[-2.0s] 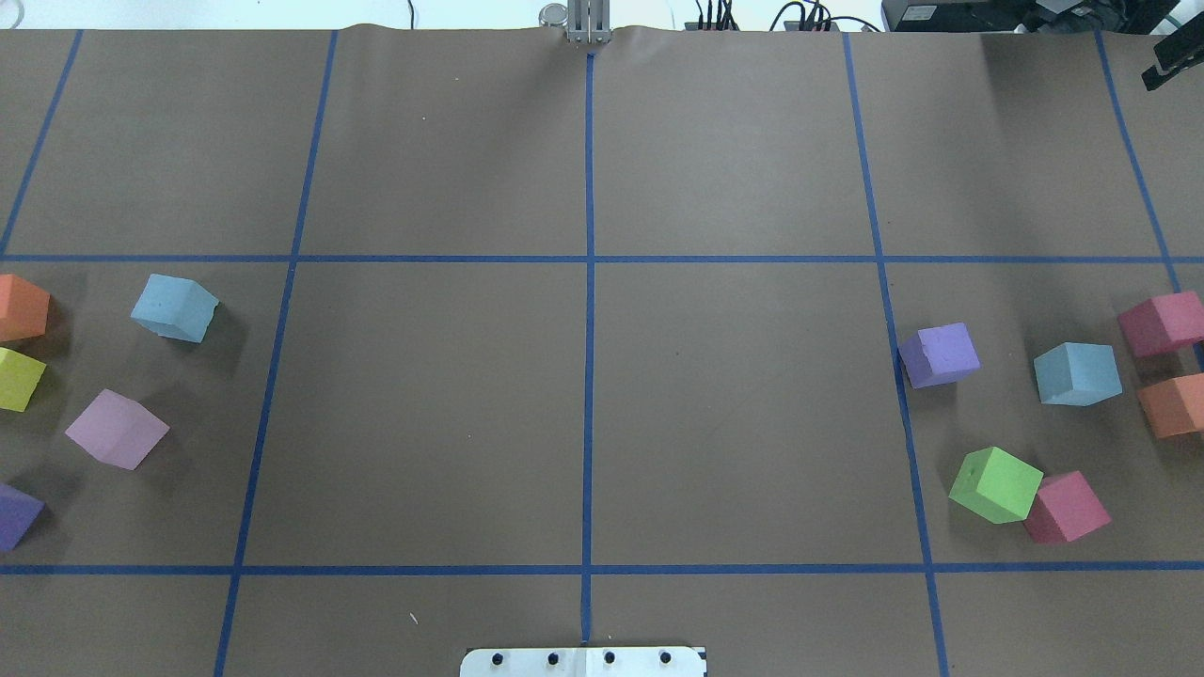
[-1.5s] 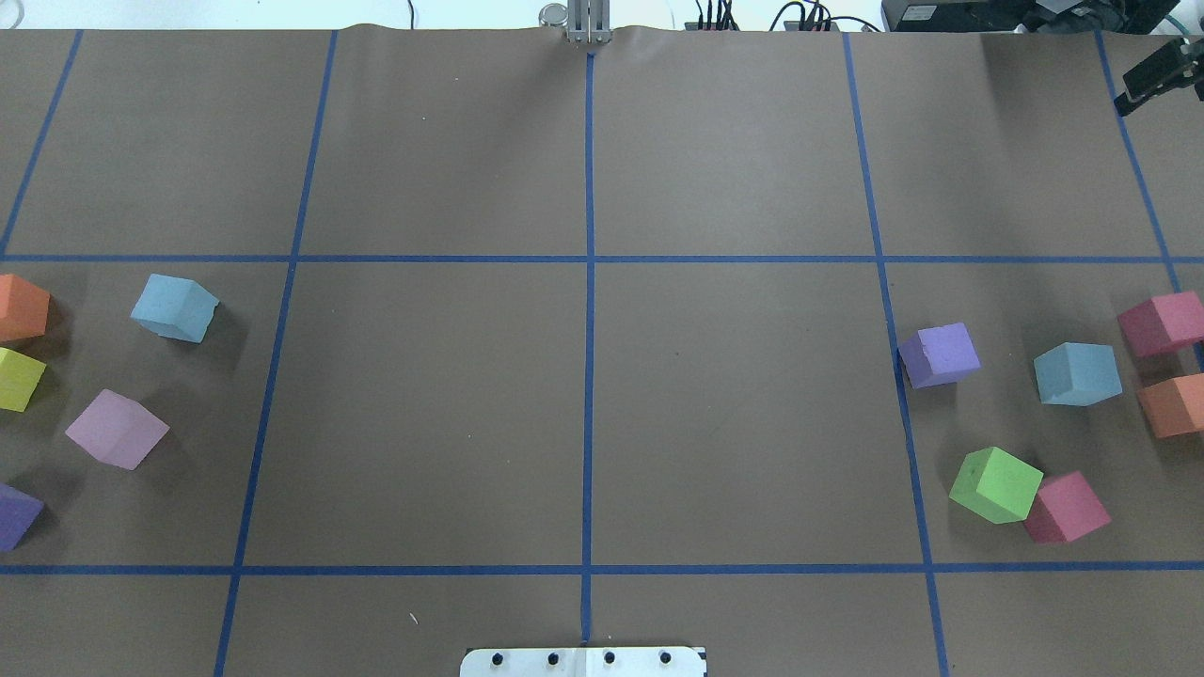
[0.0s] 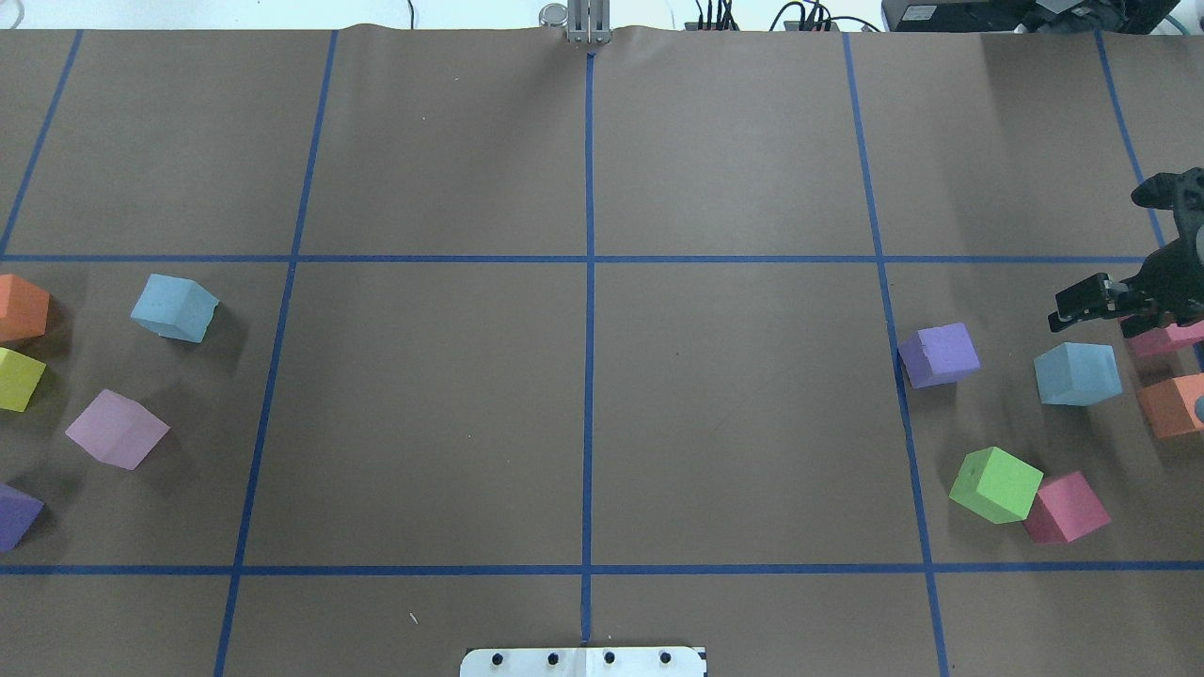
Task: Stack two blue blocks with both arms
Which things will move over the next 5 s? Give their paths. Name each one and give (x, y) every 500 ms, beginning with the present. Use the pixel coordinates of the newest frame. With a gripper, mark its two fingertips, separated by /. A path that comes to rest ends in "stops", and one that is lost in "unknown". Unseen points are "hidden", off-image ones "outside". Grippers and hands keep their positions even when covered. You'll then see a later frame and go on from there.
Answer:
light blue block: (1078, 374) (1078, 374) (1078, 374) (1078, 374) (1078, 374) (1081, 374) (1085, 374) (1070, 349) (1049, 316) (1026, 282) (932, 236)
robot's left gripper: outside outside outside outside outside outside outside outside outside outside (68, 181)/(134, 182)
robot's right gripper: (1054, 324)/(1122, 328) (1044, 349)/(1112, 353) (1055, 365)/(1125, 366) (1062, 375)/(1132, 374) (1059, 382)/(1129, 380) (1056, 384)/(1123, 380) (1052, 382)/(1114, 378) (1052, 380)/(1093, 377) (1028, 360)/(1069, 358) (992, 284)/(1038, 286) (895, 238)/(946, 238)

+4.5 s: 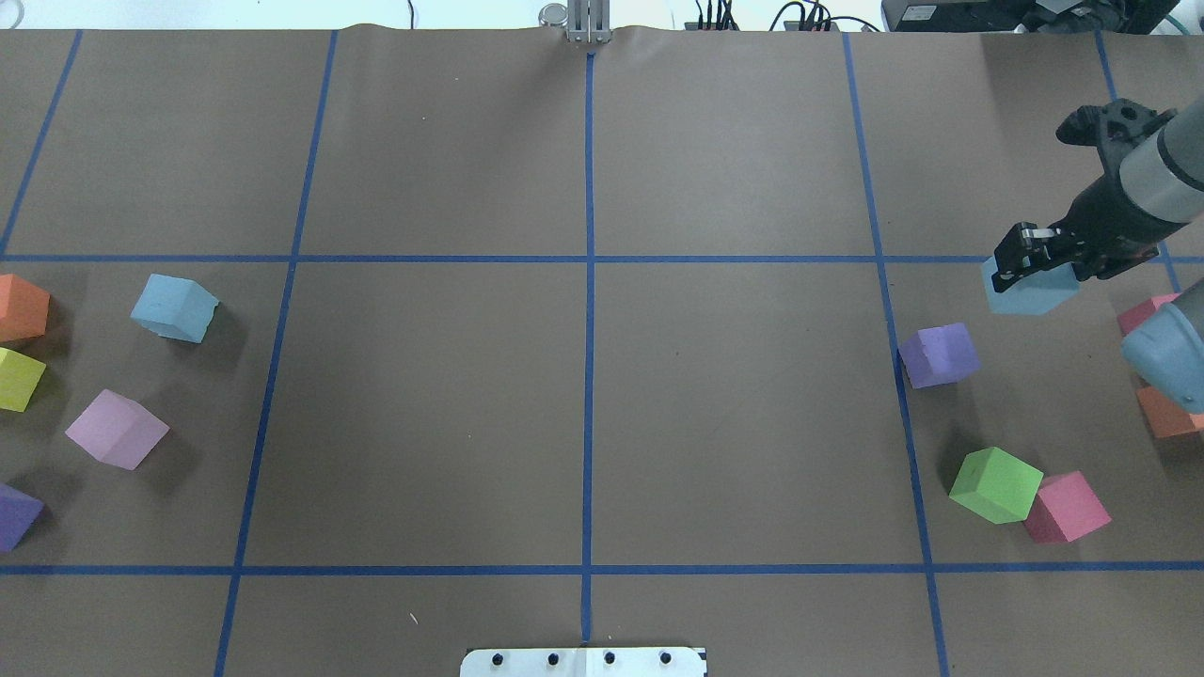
light blue block: (1029, 284) (936, 237) (844, 262) (757, 305) (712, 348) (666, 372) (618, 363) (598, 357) (591, 359) (589, 366) (589, 369)
robot's left gripper: outside (65, 180)/(131, 181) (131, 201)/(197, 204) (143, 215)/(210, 220) (130, 230)/(195, 237) (144, 248)/(208, 258) (144, 258)/(207, 269) (136, 264)/(200, 276) stops
robot's right gripper: (994, 286)/(1040, 288) (897, 238)/(948, 238) (809, 264)/(860, 266) (713, 307)/(763, 311) (676, 351)/(725, 355) (642, 376)/(687, 381) (592, 366)/(637, 370) (576, 360)/(619, 364) (569, 363)/(612, 367) (568, 373)/(612, 376) (555, 371)/(621, 375)

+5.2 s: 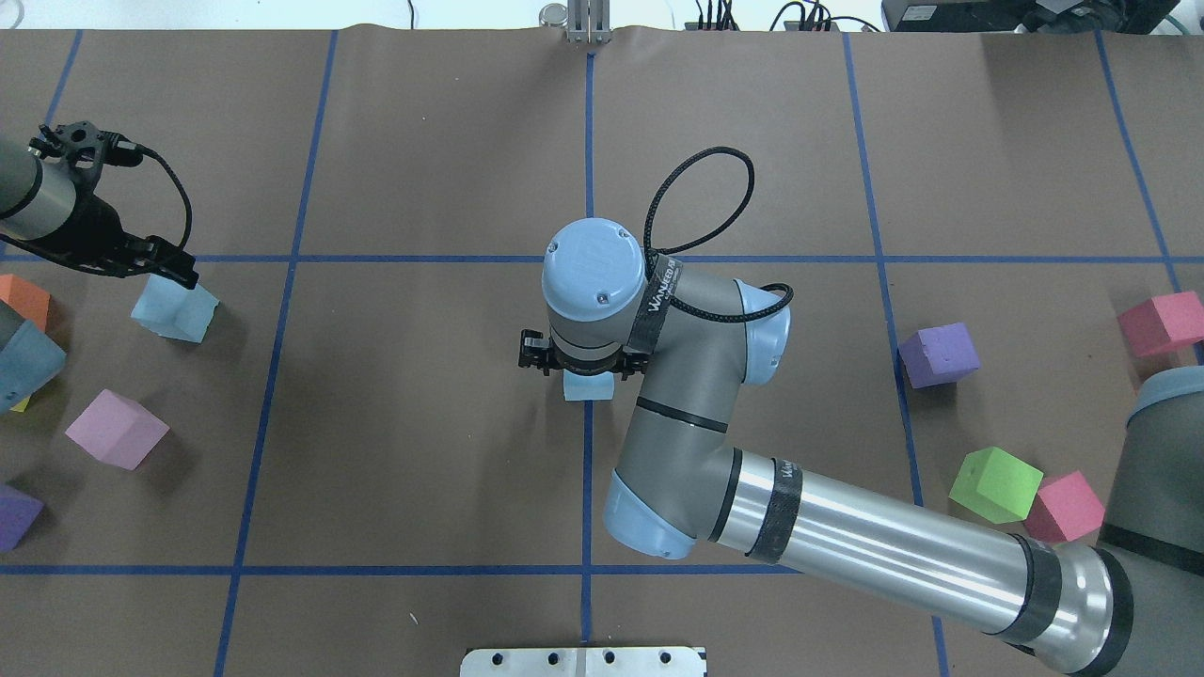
light blue block: (175, 307) (175, 307) (175, 307) (175, 307) (175, 307) (175, 307) (174, 308) (175, 308) (190, 300) (219, 282) (290, 277)
robot's left gripper: (128, 270)/(192, 282) (119, 278)/(184, 289) (125, 285)/(190, 295) (134, 293)/(198, 304) (135, 297)/(199, 308) (136, 299)/(199, 310) (140, 301)/(198, 311) (148, 305)/(196, 313) (164, 298)/(206, 306) (186, 288)/(230, 295) (260, 260)/(311, 260)
robot's right gripper: (552, 369)/(622, 373) (572, 323)/(644, 327) (684, 255)/(759, 254) (866, 188)/(941, 179) (1005, 159)/(1079, 143) (1077, 159)/(1148, 139) (1102, 152)/(1171, 131) (1111, 149)/(1180, 127) (1126, 154)/(1195, 132) (1147, 157)/outside (1180, 159)/outside

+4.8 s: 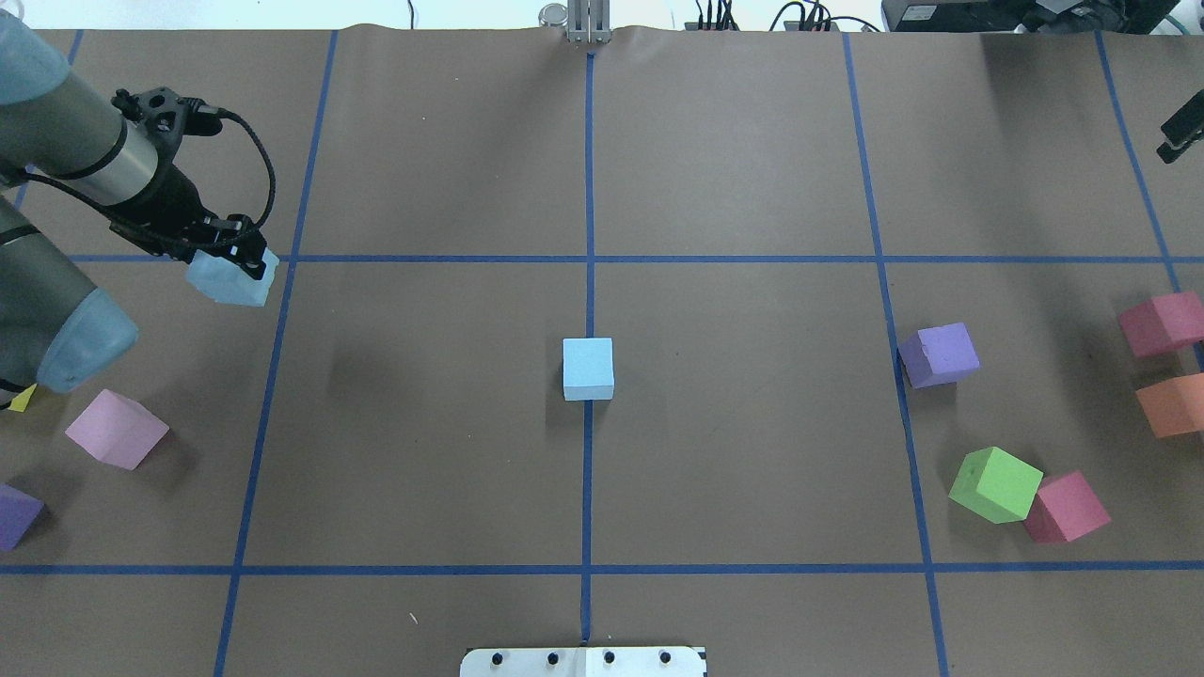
light blue block: (233, 273) (349, 281) (448, 303) (511, 307) (556, 309) (571, 326) (577, 340) (579, 346) stops
robot's left gripper: (211, 269)/(259, 274) (328, 277)/(380, 273) (424, 300)/(477, 294) (489, 305)/(542, 298) (532, 302)/(582, 296) (547, 321)/(596, 318) (552, 340)/(601, 339) (554, 345)/(603, 344) (557, 345)/(607, 344) (559, 351)/(610, 350) (558, 354)/(613, 354)
robot's right gripper: (1166, 157)/outside (1190, 158)/outside (1202, 162)/outside stops

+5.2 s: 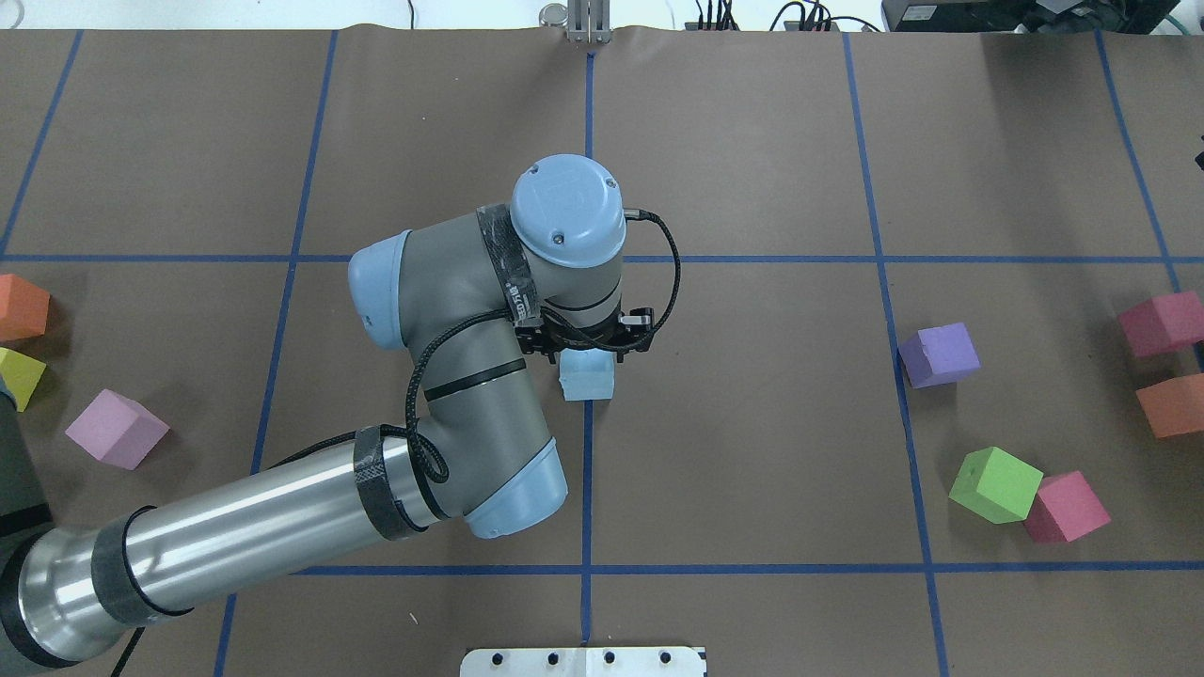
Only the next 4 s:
robot's left gripper: (556, 354)/(614, 354) (560, 344)/(637, 343) (442, 228)/(528, 234) (129, 124)/(215, 144) outside outside outside outside outside
robot's right gripper: outside outside outside (1202, 163)/outside (1193, 152)/outside (1182, 141)/outside stops

